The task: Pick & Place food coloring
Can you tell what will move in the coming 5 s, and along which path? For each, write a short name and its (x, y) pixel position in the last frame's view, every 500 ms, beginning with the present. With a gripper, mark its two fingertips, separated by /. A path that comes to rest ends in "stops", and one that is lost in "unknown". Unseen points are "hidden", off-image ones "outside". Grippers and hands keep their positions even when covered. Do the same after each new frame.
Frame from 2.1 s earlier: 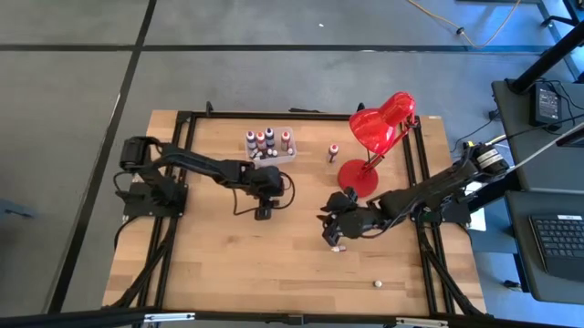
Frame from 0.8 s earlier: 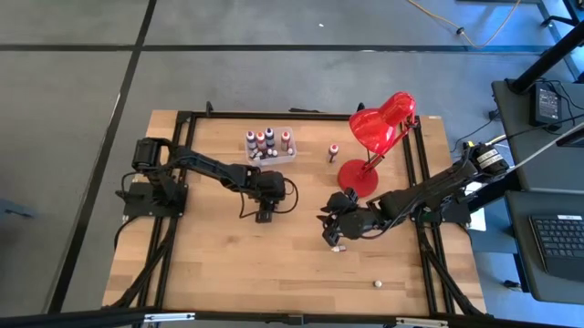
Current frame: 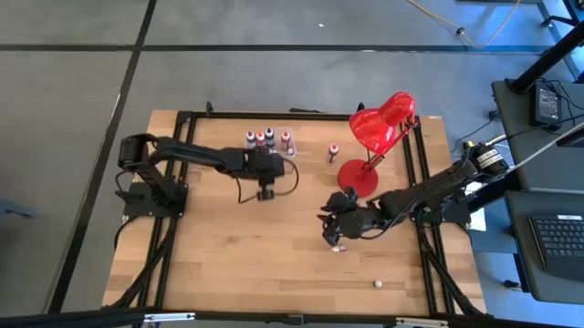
robot's left gripper: (275, 174)/(275, 177) (265, 147)/(266, 150) (261, 151)/(262, 154) (261, 150)/(263, 155) (263, 149)/(265, 154) (278, 180)/(279, 185) (296, 236)/(295, 242) (300, 245)/(300, 250) stops
robot's right gripper: (317, 216)/(321, 209) (317, 214)/(320, 208) (317, 212)/(320, 205) (317, 212)/(320, 206) (316, 215)/(320, 208) (318, 240)/(318, 231) (337, 260)/(336, 251) (339, 259)/(338, 251) (339, 251)/(339, 243) stops

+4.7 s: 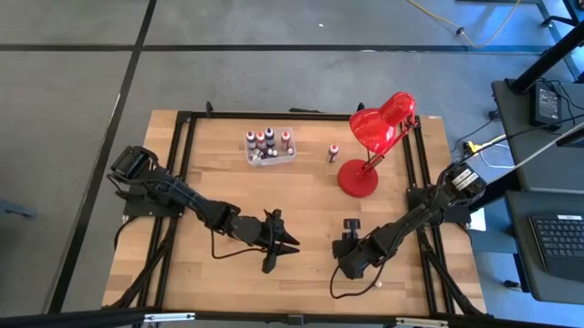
robot's left gripper: (300, 245)/(299, 251) (300, 245)/(299, 251) (300, 245)/(299, 251) (282, 229)/(281, 235) (259, 211)/(257, 217) (262, 199)/(261, 206) (269, 199)/(270, 205) (275, 206)/(275, 212) (277, 196)/(278, 205) (289, 180)/(290, 196) (293, 176)/(293, 191)
robot's right gripper: (340, 252)/(340, 244) (338, 253)/(338, 245) (338, 250)/(338, 246) (309, 238)/(309, 234) (287, 190)/(288, 186) (287, 184)/(289, 181) (288, 184)/(290, 181) (288, 187)/(291, 181) (297, 200)/(299, 192) (318, 212)/(321, 205) (324, 210)/(328, 203)

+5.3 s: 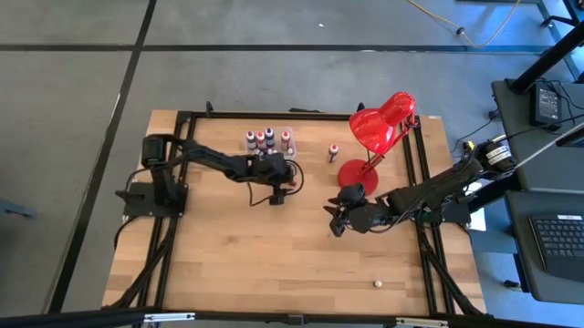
small red food coloring bottle: (290, 183) (290, 183) (290, 183) (290, 183) (290, 181) (290, 179) hidden hidden hidden hidden (254, 155)
robot's left gripper: (292, 175)/(292, 190) (292, 178)/(292, 190) (292, 182)/(291, 191) (292, 185)/(291, 190) (291, 185)/(291, 189) (286, 164)/(286, 168) (261, 151)/(263, 154) (259, 152)/(260, 156) (256, 143)/(259, 151) (281, 153)/(284, 163) (293, 212)/(293, 224)
robot's right gripper: (323, 207)/(328, 201) (323, 207)/(328, 201) (323, 207)/(328, 201) (324, 207)/(328, 201) (324, 208)/(329, 202) (325, 208)/(330, 201) (325, 208)/(330, 201) (325, 208)/(329, 202) (324, 212)/(328, 206) (322, 230)/(323, 222) (333, 255)/(331, 246)

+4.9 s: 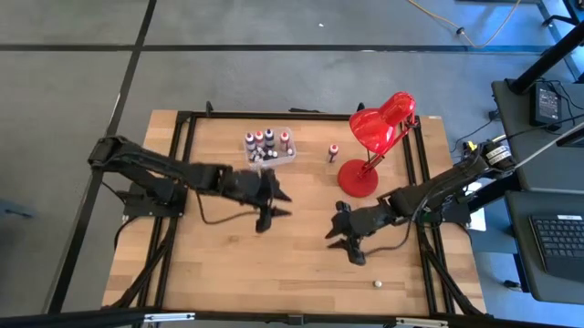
small white-capped food coloring bottle: (377, 284) (377, 284) (377, 284) hidden hidden hidden hidden (310, 230) (281, 184) stops
robot's left gripper: (291, 201)/(291, 212) (304, 229)/(303, 241) (309, 222)/(309, 234) (309, 222)/(310, 233) (309, 222)/(310, 233) (309, 222)/(310, 233) (306, 224)/(306, 236) (285, 209)/(285, 221) (268, 191)/(269, 203) stops
robot's right gripper: (328, 248)/(326, 239) (368, 276)/(365, 267) (381, 288)/(379, 278) (379, 288)/(377, 279) (377, 290)/(375, 280) (376, 287)/(375, 283) (365, 275)/(366, 271) (310, 233)/(311, 229) (281, 187)/(283, 184) stops

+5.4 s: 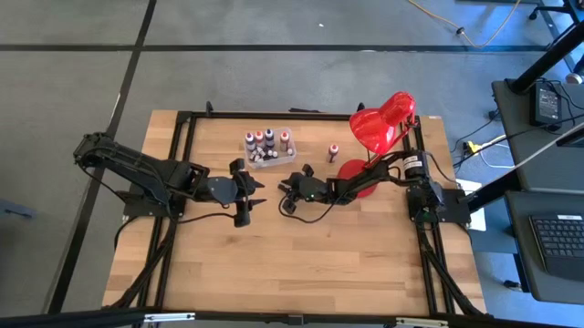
robot's left gripper: (265, 187)/(266, 199) (265, 186)/(266, 199) (270, 188)/(271, 200) (284, 185)/(283, 195) (284, 185)/(282, 194) (284, 186)/(282, 195) (283, 189)/(282, 194) (276, 165)/(276, 168) (272, 151)/(273, 154) stops
robot's right gripper: (278, 187)/(281, 182) (274, 195)/(278, 184) (315, 238)/(315, 225) (324, 243)/(325, 229) stops

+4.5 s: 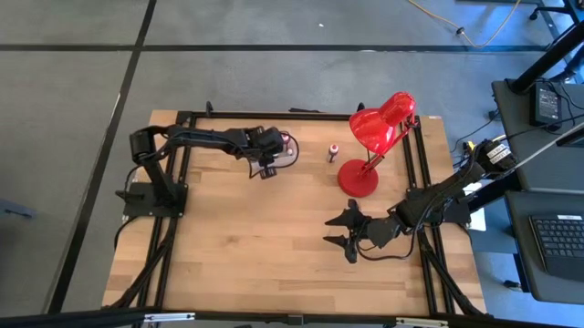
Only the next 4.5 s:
robot's left gripper: (270, 153)/(272, 156) (270, 152)/(272, 157) (274, 148)/(276, 153) (288, 176)/(289, 181) (287, 198)/(287, 204) (287, 198)/(287, 205) (283, 199)/(283, 205) stops
robot's right gripper: (323, 238)/(325, 225) (323, 238)/(325, 225) (321, 232)/(324, 219) (315, 193)/(322, 184) (316, 168)/(329, 158) (318, 158)/(334, 151) (321, 148)/(337, 145) (323, 147)/(338, 144) (324, 151)/(339, 147) (323, 153)/(337, 150)

